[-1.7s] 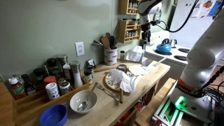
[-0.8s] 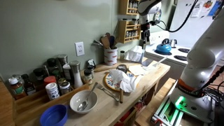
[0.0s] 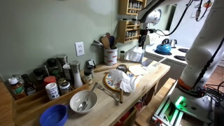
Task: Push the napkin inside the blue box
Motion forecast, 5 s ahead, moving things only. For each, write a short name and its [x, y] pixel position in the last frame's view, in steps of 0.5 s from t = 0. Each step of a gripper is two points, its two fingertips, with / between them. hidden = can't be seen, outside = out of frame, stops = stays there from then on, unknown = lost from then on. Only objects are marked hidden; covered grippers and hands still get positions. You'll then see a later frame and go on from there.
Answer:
white napkin: [134, 54] [134, 54] [134, 54] [134, 54] [134, 54] [134, 54] [135, 54] [137, 53] [139, 51] stops
gripper: [143, 45]/[140, 47] [143, 45]/[140, 47] [142, 45]/[139, 47] [141, 46]/[139, 48] [140, 47]/[139, 48] [140, 47]/[139, 48] [139, 48]/[139, 48] [143, 45]/[143, 45] [145, 42]/[145, 42] [145, 41]/[145, 41] [144, 39]/[144, 39]

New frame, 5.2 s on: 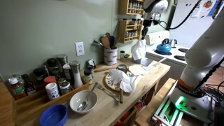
white napkin: [139, 50] [137, 50] [135, 54] [135, 56] [136, 56] [136, 56] [136, 56] [137, 55] [137, 55] stops
gripper: [143, 39]/[143, 39] [141, 41]/[141, 41] [140, 47]/[140, 47] [140, 51]/[140, 51] [140, 51]/[140, 51] [140, 52]/[140, 52] [140, 53]/[140, 53] [139, 55]/[139, 55] [142, 53]/[139, 54] [141, 51]/[140, 52] [141, 50]/[140, 51]

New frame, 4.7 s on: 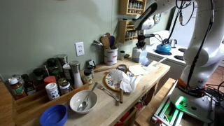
white napkin: [137, 54] [138, 53] [138, 53] [138, 53] [138, 53] [138, 53] [138, 53] [138, 53] [139, 52] [140, 51] [141, 51]
gripper: [141, 51]/[140, 51] [141, 50]/[141, 50] [142, 49]/[141, 49] [142, 49]/[140, 49] [141, 45]/[139, 45] [136, 45]/[136, 45] [135, 47]/[134, 47] [135, 49]/[135, 49] [139, 48]/[139, 48] [142, 48]/[142, 48] [144, 48]/[144, 48]

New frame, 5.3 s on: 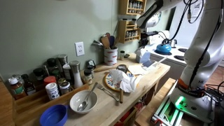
gripper: [144, 49]/[143, 49] [143, 52]/[142, 52] [142, 53]/[142, 53] [142, 53]/[141, 54] [143, 51]/[143, 51] [143, 49]/[143, 49] [145, 47]/[144, 47] [143, 48]/[143, 48] [143, 50]/[143, 50] [143, 51]/[143, 51] [142, 53]/[142, 53]

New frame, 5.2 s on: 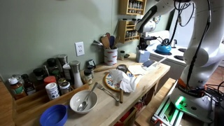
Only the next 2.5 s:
gripper: [142, 53]/[142, 53] [144, 50]/[144, 50] [146, 48]/[145, 48] [146, 41]/[146, 41] [146, 36]/[144, 36] [148, 33]/[143, 33]

